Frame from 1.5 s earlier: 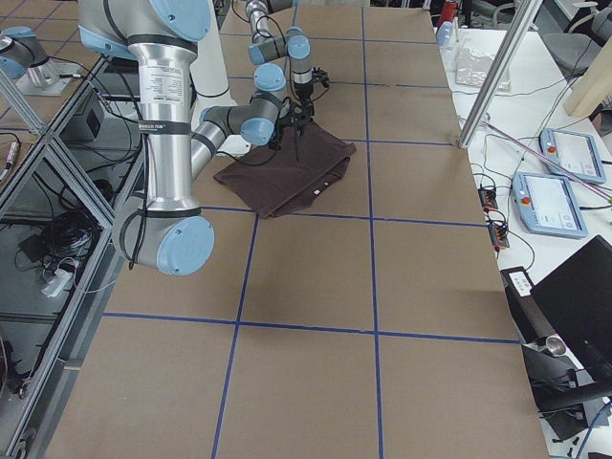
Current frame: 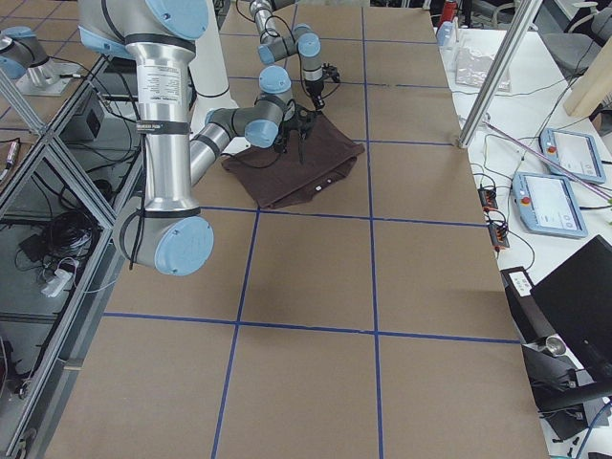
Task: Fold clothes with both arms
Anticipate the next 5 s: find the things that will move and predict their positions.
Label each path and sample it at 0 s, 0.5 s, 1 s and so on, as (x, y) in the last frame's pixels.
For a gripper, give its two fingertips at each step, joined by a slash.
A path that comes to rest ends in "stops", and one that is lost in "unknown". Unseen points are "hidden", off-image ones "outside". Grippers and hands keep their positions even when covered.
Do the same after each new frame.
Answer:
dark brown shirt: (295, 163) (312, 157) (329, 151) (342, 146) stops
robot's left gripper: (320, 113)/(320, 113) (353, 106)/(353, 106) (382, 114)/(382, 114) (394, 119)/(394, 119) (399, 115)/(399, 116) (401, 101)/(405, 112) (389, 85)/(390, 98) (380, 77)/(380, 89) stops
robot's right gripper: (295, 130)/(285, 151) (296, 132)/(286, 153) (297, 134)/(287, 155) (299, 136)/(289, 157) (303, 134)/(293, 154) (308, 141)/(299, 160) (311, 141)/(304, 158) (300, 143)/(296, 157) (292, 150)/(290, 162) (290, 153)/(288, 165) (290, 155)/(288, 167)

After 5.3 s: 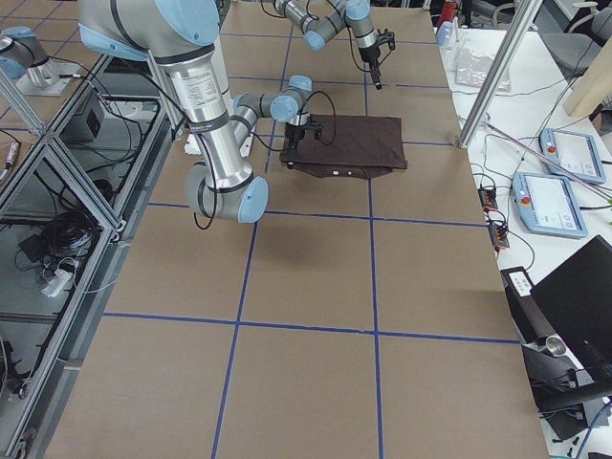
robot's left gripper: (379, 77)/(380, 89) (379, 77)/(380, 89) (379, 77)/(380, 89) (363, 81)/(364, 91) (316, 95)/(320, 104) (294, 108)/(300, 117) (292, 109)/(298, 117) (290, 112)/(295, 119) (289, 114)/(293, 121) stops
robot's right gripper: (291, 157)/(290, 169) (295, 164)/(293, 176) (297, 170)/(296, 182) (312, 145)/(312, 160) (314, 128)/(312, 146) (314, 125)/(312, 143) stops

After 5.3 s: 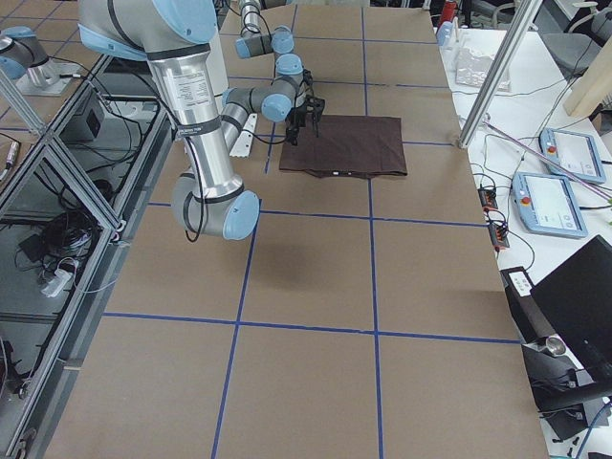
robot's left gripper: (291, 117)/(291, 117) (291, 117)/(291, 117) (291, 117)/(291, 117) (291, 116)/(292, 117) (291, 116)/(291, 117) (291, 116)/(291, 117) (291, 117)/(291, 117) (291, 117)/(291, 117) (291, 114)/(291, 114) (281, 111)/(282, 111) (271, 101)/(271, 101)
robot's right gripper: (302, 128)/(295, 145) (297, 149)/(288, 165) (297, 157)/(288, 173) (298, 158)/(288, 173) (297, 158)/(289, 172) (297, 161)/(291, 170) (297, 161)/(293, 168) (296, 164)/(296, 164) (296, 159)/(296, 160) (289, 150)/(289, 150) (283, 145)/(283, 146)

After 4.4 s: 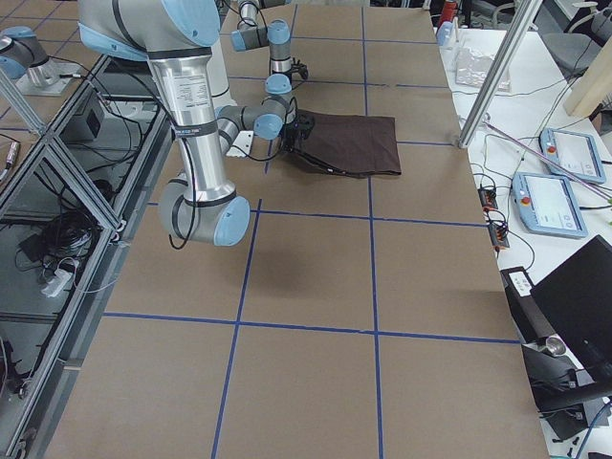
dark brown shirt: (342, 143) (338, 142) (336, 141) (346, 141) (351, 141) (355, 142) stops
robot's left gripper: (286, 113)/(286, 113) (272, 102)/(272, 102) (281, 98)/(281, 99) (321, 93)/(321, 93) (348, 95)/(349, 95) (370, 99)/(371, 101) (389, 85)/(393, 95) (381, 75)/(383, 85) (388, 32)/(384, 43) outside/(373, 3) outside/(361, 5)
robot's right gripper: (292, 152)/(292, 152) (283, 146)/(283, 147) (295, 139)/(295, 140) (329, 136)/(329, 137) (356, 139)/(355, 139) (378, 152)/(377, 154) (401, 152)/(395, 165) (408, 157)/(403, 175) (410, 213)/(412, 239) (383, 279)/(388, 312) (368, 295)/(371, 330)

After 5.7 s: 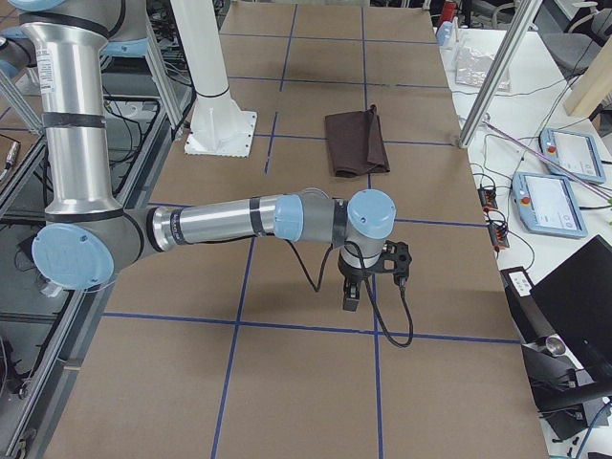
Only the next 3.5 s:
robot's right gripper: (351, 271)/(348, 304) (345, 281)/(344, 316) (335, 301)/(332, 337) (339, 302)/(334, 337) stops

